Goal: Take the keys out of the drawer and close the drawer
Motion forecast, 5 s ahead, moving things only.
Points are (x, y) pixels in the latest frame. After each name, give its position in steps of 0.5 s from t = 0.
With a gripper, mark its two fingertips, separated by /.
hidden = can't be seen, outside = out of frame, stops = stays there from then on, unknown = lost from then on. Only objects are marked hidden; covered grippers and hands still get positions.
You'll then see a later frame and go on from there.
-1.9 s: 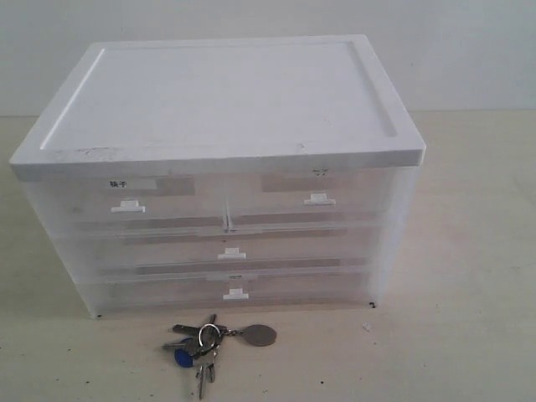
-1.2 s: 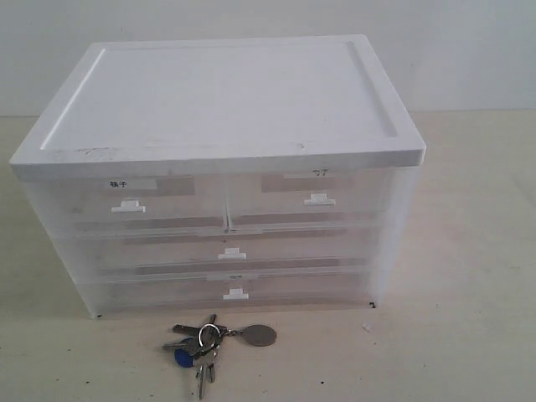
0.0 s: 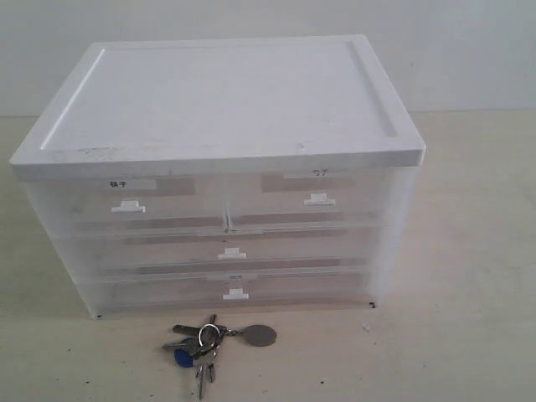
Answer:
bunch of keys with blue fob and oval tag: (213, 346) (213, 346) (213, 346) (213, 346) (213, 346) (213, 346) (213, 346) (213, 346) (214, 345) (220, 339) (219, 332)
robot's left gripper: outside outside outside outside (56, 317)/(57, 323) outside (186, 400)/outside (226, 383)/(228, 387) (199, 387)/(201, 390) (216, 338)/(218, 341) (231, 378)/(234, 381)

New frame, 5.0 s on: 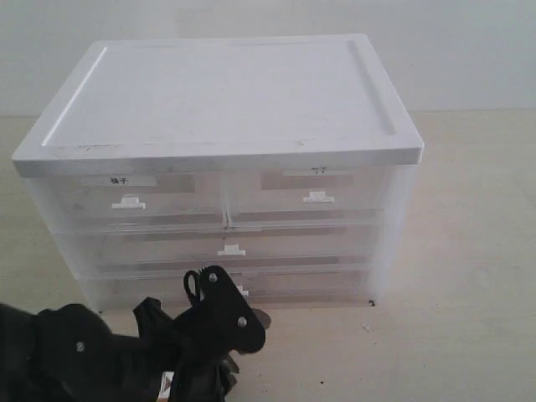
robot's left gripper: (231, 378)/(234, 381) (172, 296)/(175, 301) (24, 326)/(25, 332) (28, 372)/(29, 379) (29, 380)/(30, 387) (34, 397)/(32, 399) outside outside outside stops

